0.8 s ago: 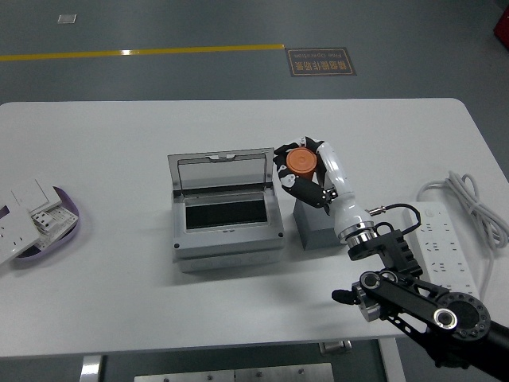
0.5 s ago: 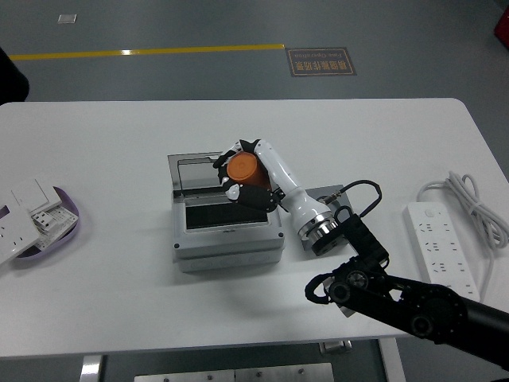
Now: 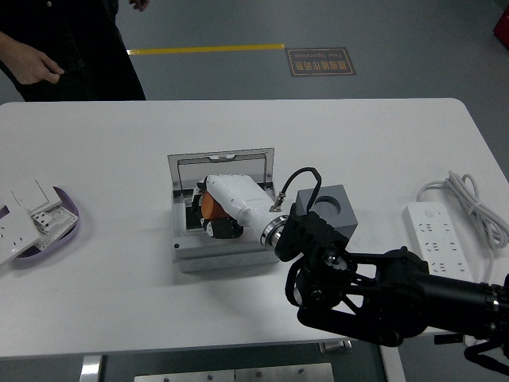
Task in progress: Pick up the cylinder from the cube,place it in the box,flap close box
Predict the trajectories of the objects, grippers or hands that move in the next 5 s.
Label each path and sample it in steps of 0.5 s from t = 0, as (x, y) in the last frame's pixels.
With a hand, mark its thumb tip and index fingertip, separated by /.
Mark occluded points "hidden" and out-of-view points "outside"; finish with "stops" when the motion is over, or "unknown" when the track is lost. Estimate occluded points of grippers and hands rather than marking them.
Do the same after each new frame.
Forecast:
orange cylinder: (219, 206) (228, 208) (227, 216) (222, 220) stops
transparent hinged box lid: (222, 170) (222, 170) (222, 170) (222, 170) (222, 170) (222, 178) (225, 199) (226, 208) stops
white and black robot hand: (203, 222)/(197, 189) (213, 222)/(207, 190) (197, 227)/(198, 198) (181, 216)/(188, 187) (197, 176)/(207, 147) (203, 185)/(212, 153) (206, 206)/(215, 173) (241, 171)/(251, 146) (325, 132)/(332, 120) (366, 133)/(372, 111) (375, 143)/(382, 118)
human hand on the left: (63, 72)/(56, 81) (132, 100)/(129, 108) (177, 138)/(158, 171) (195, 154)/(170, 197) (195, 152)/(170, 197) (195, 153)/(170, 196) (178, 139)/(152, 176) (113, 104)/(114, 111) outside outside outside
human hand on the right: (131, 2)/(142, 10) (264, 76)/(276, 84) (254, 128)/(276, 156) (251, 150)/(277, 186) (251, 149)/(277, 186) (252, 150)/(281, 178) (252, 144)/(279, 164) outside outside outside outside

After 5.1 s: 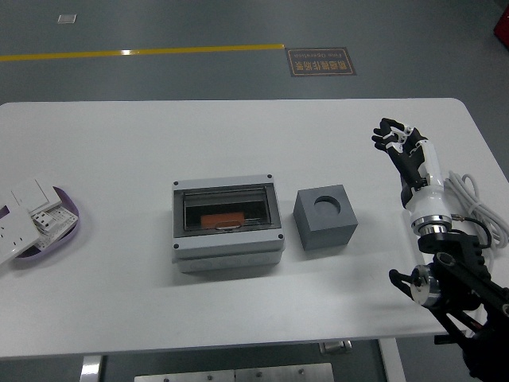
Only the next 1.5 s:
white and black robot hand: (375, 145)/(383, 120) (396, 136)/(406, 111) (402, 134)/(414, 107) (401, 133)/(412, 107)

